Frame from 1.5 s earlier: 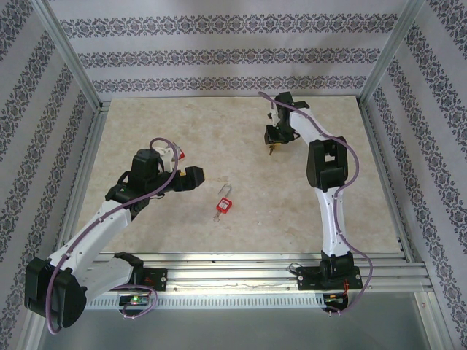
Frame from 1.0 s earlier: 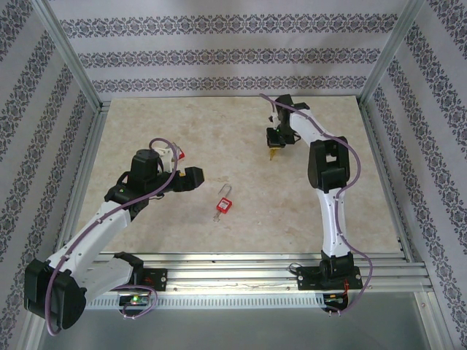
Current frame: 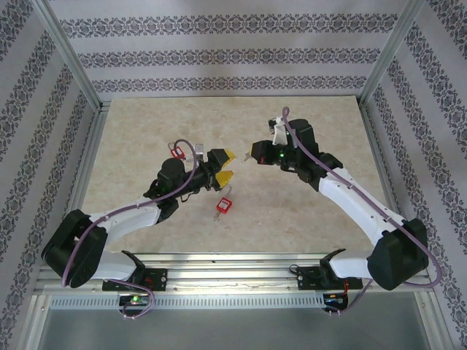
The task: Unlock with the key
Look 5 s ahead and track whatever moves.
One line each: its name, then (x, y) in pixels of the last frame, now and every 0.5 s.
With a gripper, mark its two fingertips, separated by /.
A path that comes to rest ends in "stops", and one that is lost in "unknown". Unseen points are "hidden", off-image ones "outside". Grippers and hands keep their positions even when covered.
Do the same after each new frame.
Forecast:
small silver key: (247, 156) (240, 162) (233, 168) (228, 174) (228, 176) (220, 176) (216, 171) (211, 167) stops
robot's left gripper: (232, 172)/(234, 156) (234, 180)/(232, 161) (235, 177)/(231, 159) (234, 173)/(231, 162) (228, 166)/(228, 165) (217, 162)/(217, 162) (213, 152)/(213, 152) (211, 151)/(211, 151) (208, 148)/(208, 148) (209, 151)/(209, 151) (211, 152)/(211, 152)
robot's right gripper: (251, 149)/(251, 149) (238, 156)/(238, 156) (229, 166)/(229, 166) (228, 172)/(228, 172) (229, 174)/(229, 174) (224, 176)/(232, 176) (222, 171)/(226, 173) (215, 169)/(217, 172) (213, 166)/(214, 169) (213, 165)/(213, 168) (208, 165)/(208, 167)

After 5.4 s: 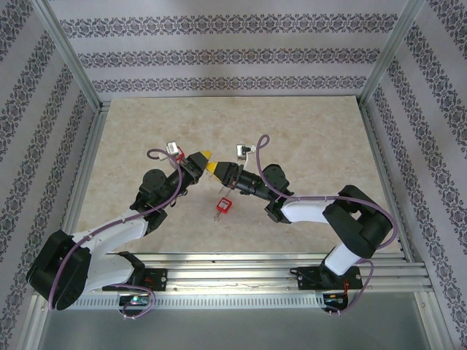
red padlock: (176, 152) hidden hidden hidden (176, 152) (175, 153) (181, 157) (196, 150) (227, 147) (266, 152) (274, 153)
small silver key: (209, 168) (223, 171) (237, 174) (251, 177) (256, 187) (258, 189) (255, 192) (239, 188) (235, 178) (242, 168) (279, 163)
robot's left gripper: (210, 153)/(210, 153) (208, 158)/(211, 152) (160, 152)/(177, 139) (159, 161)/(181, 155) (166, 157)/(183, 152) (170, 157)/(181, 153) (175, 156)/(180, 153) (196, 152)/(197, 147) (211, 149)/(210, 145) (211, 149)/(211, 149) (225, 135)/(236, 128)
robot's right gripper: (207, 166)/(207, 166) (206, 169)/(206, 169) (228, 169)/(228, 169) (254, 179)/(254, 179) (258, 190)/(258, 190) (260, 193)/(260, 193) (257, 195)/(257, 195) (245, 194)/(245, 194) (226, 181)/(226, 181) (238, 171)/(238, 171) (280, 168)/(280, 168)

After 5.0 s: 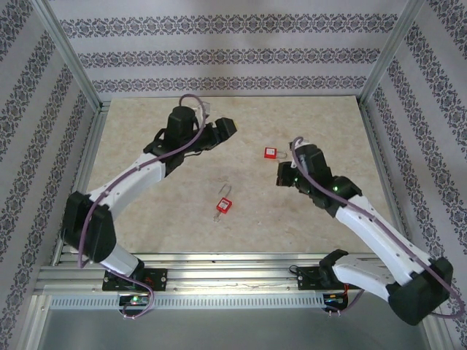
red padlock: (274, 153) (274, 153) (273, 153) (258, 160) (243, 167) (231, 173) stops
small silver key: (279, 163) hidden hidden hidden hidden hidden hidden (282, 179) (284, 182) (285, 185) (278, 187)
robot's left gripper: (225, 135)/(236, 128) (208, 152)/(224, 151) (192, 160)/(212, 159) (179, 167)/(200, 165) (176, 177)/(198, 174) (194, 188)/(213, 181) (217, 182)/(235, 165) (222, 176)/(239, 158) (225, 180)/(239, 167) (227, 179)/(235, 171) (229, 178)/(234, 173)
robot's right gripper: (280, 168)/(280, 168) (280, 148)/(280, 148) (283, 152)/(283, 152) (267, 147)/(267, 147) (221, 165)/(221, 165) (241, 137)/(241, 137) (272, 168)/(272, 168) (282, 180)/(282, 180) (285, 186)/(285, 186) stops

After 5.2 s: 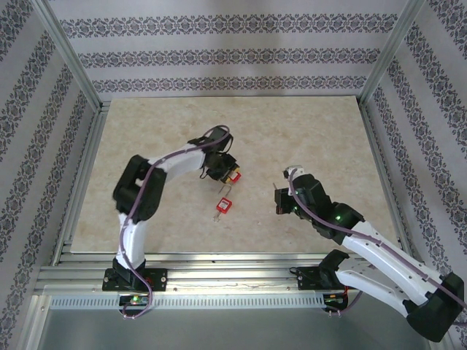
red padlock: (233, 174) (231, 144) (223, 151) (222, 157) (222, 162) (222, 164) (223, 165) (221, 169) stops
small silver key: (275, 187) (242, 179) (234, 176) (234, 173) (233, 174) (232, 174) (232, 174) (229, 178) hidden hidden hidden
robot's left gripper: (230, 177)/(235, 172) (231, 146)/(232, 140) (224, 153)/(223, 147) (222, 161)/(223, 155) (222, 165)/(223, 159) (223, 166)/(223, 160) (223, 166)/(224, 160) (223, 172)/(225, 166) (222, 173)/(224, 168) (222, 169)/(224, 164) (225, 172)/(227, 167)
robot's right gripper: (277, 192)/(277, 192) (243, 182)/(243, 182) (237, 174)/(237, 174) (237, 171)/(237, 171) (234, 175)/(234, 175) (235, 178)/(235, 178) (234, 177)/(234, 177) (234, 182)/(234, 182) (231, 183)/(231, 183) (233, 178)/(233, 178) (232, 176)/(232, 176)

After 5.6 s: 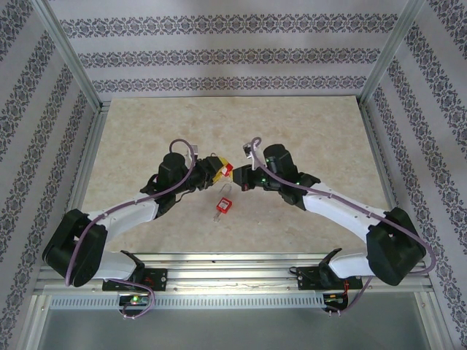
red padlock: (225, 167) (229, 151) (230, 140) (229, 131) (229, 130) (238, 144) (244, 149) (245, 150) (244, 154) (243, 159) (242, 160)
small silver key: (233, 176) (238, 162) (240, 151) (241, 143) (240, 142) (247, 156) hidden hidden hidden hidden hidden
robot's left gripper: (224, 169)/(226, 164) (230, 151)/(231, 148) (234, 137)/(234, 135) (234, 132)/(234, 131) (229, 132)/(230, 131) (238, 149)/(240, 146) (242, 154)/(244, 151) (244, 154)/(245, 150) (245, 158)/(246, 152) (232, 154)/(233, 148) (232, 152)/(232, 150)
robot's right gripper: (232, 173)/(232, 173) (239, 157)/(239, 157) (246, 143)/(246, 143) (247, 138)/(247, 140) (256, 149)/(263, 153) (238, 168)/(249, 162) (239, 162)/(248, 156) (241, 157)/(245, 154) (243, 160)/(246, 158) (243, 166)/(246, 164) (244, 166)/(247, 164)

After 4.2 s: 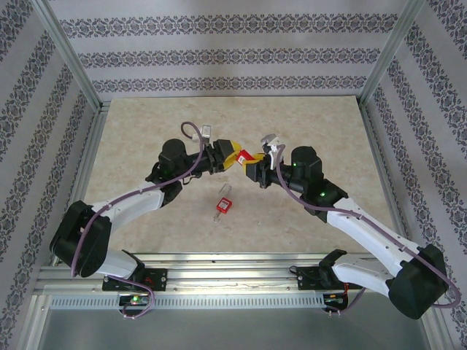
red padlock: (243, 156) (242, 160) (242, 160) (242, 160) (243, 160) (245, 160) (244, 161) (244, 162) (243, 165) (242, 169) (236, 175)
robot's left gripper: (239, 154)/(240, 147) (232, 153)/(233, 150) (232, 152)/(232, 151) (229, 153)/(229, 153) (213, 141)/(213, 141) (225, 153)/(225, 150) (236, 163)/(236, 161) (238, 157)/(238, 156) (235, 159)/(235, 159) (234, 169)/(235, 160) (240, 181)/(242, 167)
robot's right gripper: (243, 163)/(246, 160) (244, 167)/(246, 165) (244, 166)/(246, 164) (244, 165)/(247, 164) (248, 165)/(250, 164) (248, 165)/(250, 164) (246, 167)/(248, 166) (245, 168)/(247, 167) (245, 171)/(247, 170) (245, 174)/(247, 173) (238, 183)/(240, 181)

